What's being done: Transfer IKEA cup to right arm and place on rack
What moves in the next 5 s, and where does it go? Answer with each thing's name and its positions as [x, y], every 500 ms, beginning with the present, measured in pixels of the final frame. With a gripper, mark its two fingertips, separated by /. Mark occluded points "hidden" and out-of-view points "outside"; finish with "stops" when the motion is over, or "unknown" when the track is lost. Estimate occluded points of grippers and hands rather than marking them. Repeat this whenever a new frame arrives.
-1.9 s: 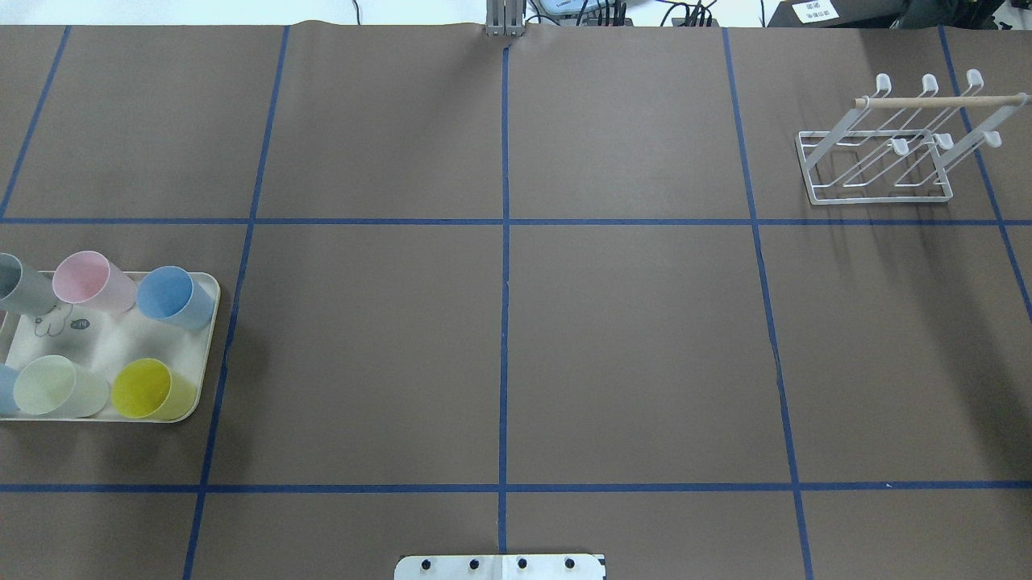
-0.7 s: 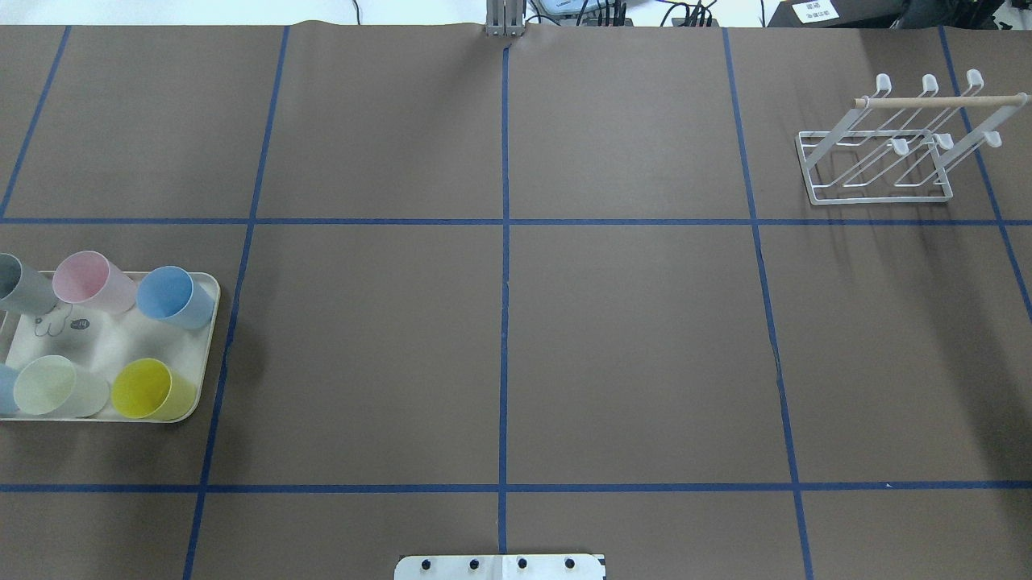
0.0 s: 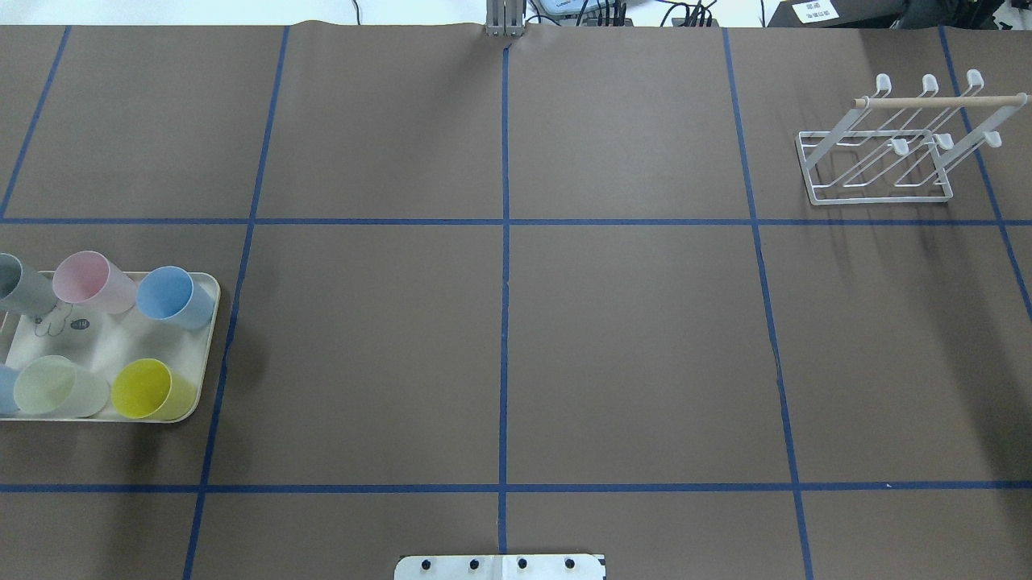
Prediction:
light blue cup: [10, 390] [10, 389] [10, 388] hidden [35, 214] [173, 185] [332, 217] [489, 231] [513, 214] [491, 200] [470, 186]
robot's left gripper: outside outside outside outside outside [151, 209]/[153, 208] [343, 254]/[344, 253] [473, 255]/[474, 254] [504, 235]/[504, 233] [471, 223]/[471, 222] [465, 217]/[464, 215]
robot's right gripper: outside outside outside outside [1019, 201]/outside [931, 164]/[985, 168] [810, 158]/[863, 165] [700, 166]/[751, 182] [641, 181]/[688, 204] [569, 188]/[603, 229] [538, 183]/[562, 235]

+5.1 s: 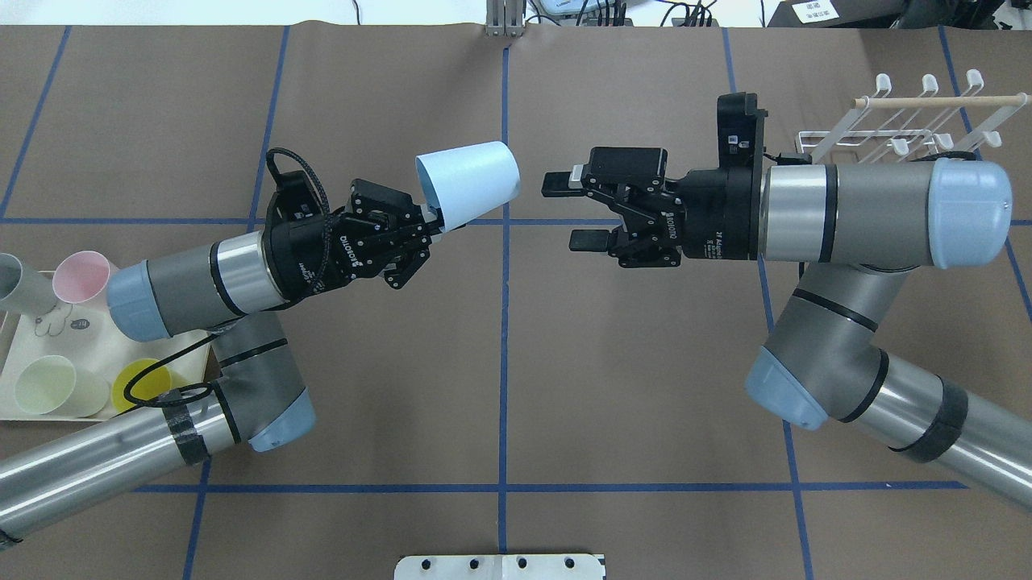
light blue cup: [468, 184] [499, 207] [516, 211] [511, 211] [542, 184] [672, 129] [769, 115] [909, 93] [939, 117] [938, 135] [931, 144]
robot's left gripper: [467, 220]/[467, 218] [497, 241]/[497, 239] [512, 244]/[511, 242] [514, 249]/[507, 229] [483, 239]/[455, 170] [475, 223]/[448, 155] [479, 225]/[457, 158] [479, 227]/[457, 161] stops
robot's right gripper: [536, 179]/[558, 233] [529, 150]/[537, 215] [521, 154]/[530, 219] [518, 168]/[523, 215] [542, 143]/[544, 190] [675, 95]/[683, 128] [788, 84]/[814, 98] [904, 62]/[938, 70] [935, 81]/[970, 88] [927, 111]/[962, 117] [914, 118]/[950, 122]

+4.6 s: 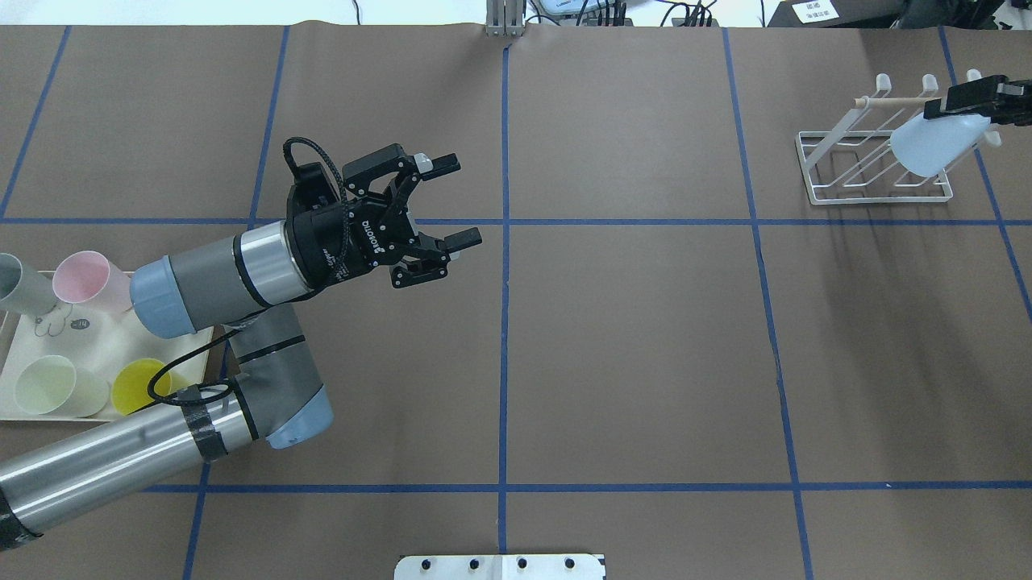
light blue cup: [937, 140] [928, 146] [929, 145] [903, 161] [886, 167] stops
robot's left gripper: [479, 231]/[459, 165] [480, 232]/[460, 166] [480, 233]/[461, 167] [481, 234]/[462, 168] [484, 231]/[465, 165] [450, 197]/[442, 142] [352, 99]/[366, 49] [180, 23]/outside [21, 72]/[72, 78] outside outside
robot's right gripper: [922, 113]/[958, 119] [914, 117]/[950, 121] [914, 120]/[952, 123] [890, 138]/[927, 140] [874, 132]/[919, 135] [875, 127]/[925, 131] [898, 119]/[947, 125] [911, 134]/[961, 140] [905, 147]/[954, 153] [901, 154]/[950, 159] [898, 157]/[946, 162]

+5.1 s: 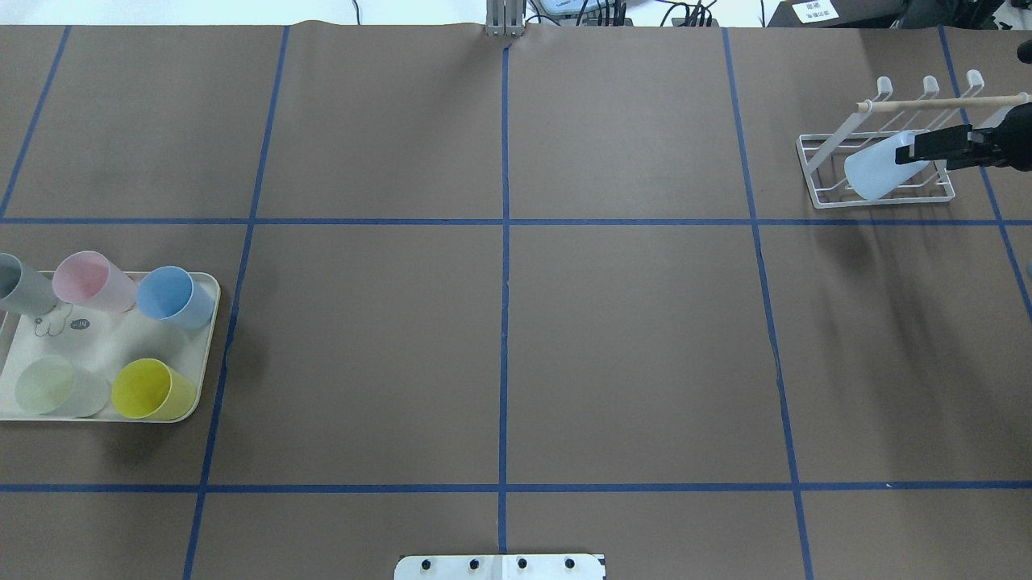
grey cup: [23, 287] [23, 287] [24, 287] [7, 255] hidden [54, 177] [246, 198] [332, 206] [394, 176] [456, 145] [476, 156]
robot's left gripper: outside outside/[5, 274] outside outside outside [1, 184]/[3, 184] [208, 210]/[209, 209] [368, 223]/[369, 222] [446, 187]/[446, 186] [447, 175]/[447, 173] [459, 200]/[459, 198]
robot's right gripper: [897, 157]/[945, 162] [897, 158]/[945, 162] [897, 158]/[945, 162] [897, 157]/[945, 163] [881, 153]/[927, 166] [834, 138]/[877, 160] [744, 125]/[785, 157] [650, 149]/[689, 187] [596, 148]/[624, 201] [558, 138]/[578, 206] [538, 169]/[554, 237]

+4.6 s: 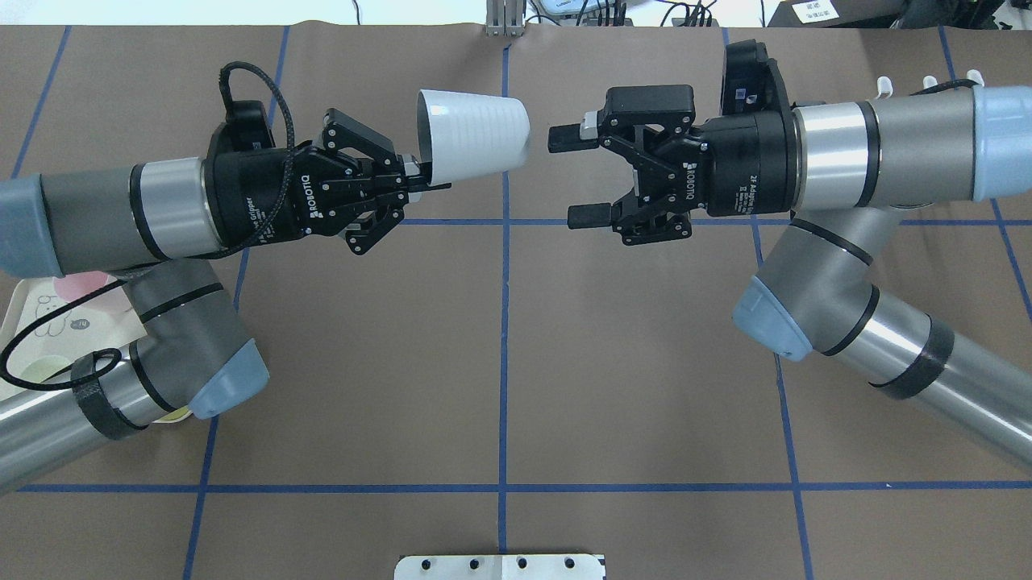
grey cup: [472, 137] [477, 163] [482, 189] [485, 209] [485, 212] [485, 211] [493, 199] [612, 133] [769, 99] [899, 97] [976, 111]
robot's left gripper: [449, 176]/[449, 174] [462, 211]/[461, 208] [471, 234]/[471, 232] [472, 253]/[471, 250] [473, 256]/[472, 254] [471, 253]/[465, 234] [438, 241]/[396, 157] [405, 195]/[369, 118] [416, 199]/[401, 129] [419, 205]/[409, 137] [420, 207]/[410, 140]
robot's right gripper: [549, 145]/[568, 214] [537, 174]/[551, 241] [520, 184]/[527, 255] [515, 170]/[518, 246] [513, 166]/[516, 241] [504, 177]/[507, 234] [515, 160]/[516, 219] [611, 88]/[613, 144] [767, 88]/[776, 126] [906, 76]/[930, 101] [978, 97]/[1016, 106]

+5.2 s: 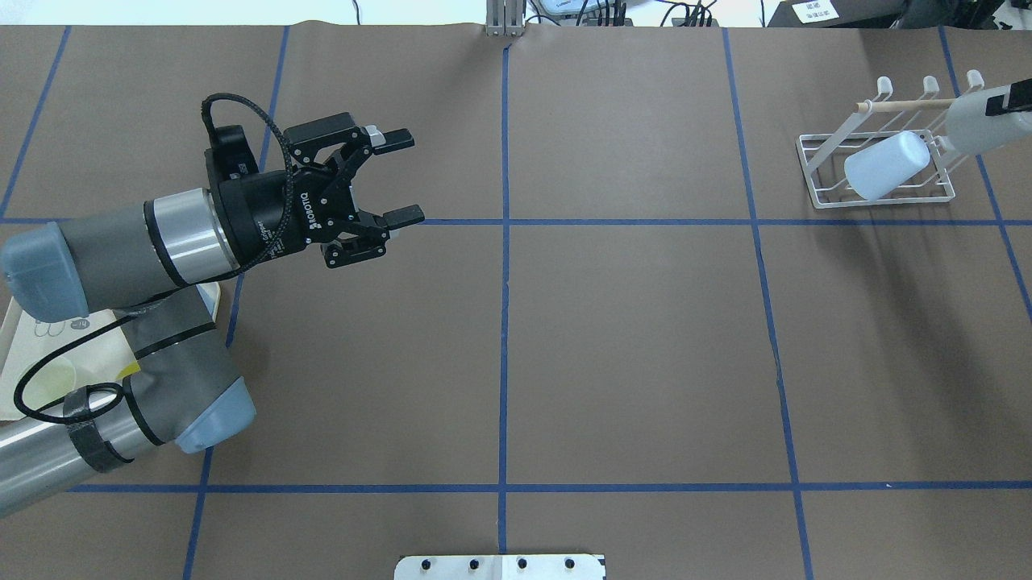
grey cup: [993, 118] [979, 129] [971, 133] [969, 134] [969, 134] [969, 134] [971, 134] [959, 132] [955, 139] [941, 158] [937, 163]
robot's left gripper: [421, 208]/[411, 140] [422, 210]/[412, 142] [421, 211]/[412, 143] [423, 215]/[414, 148] [429, 224]/[421, 158] [430, 226]/[423, 160] [430, 224]/[422, 158] [430, 224]/[422, 157] [430, 224]/[422, 158] [431, 224]/[423, 158] [410, 198]/[410, 136]
robot's right gripper: [990, 105]/[1030, 111] [973, 119]/[1016, 120] [962, 126]/[1005, 127] [959, 124]/[1002, 125] [959, 125]/[1002, 126] [961, 126]/[1004, 127] [959, 122]/[1002, 123] [949, 121]/[992, 122] [943, 133]/[985, 134] [932, 137]/[988, 139] [930, 135]/[983, 140]

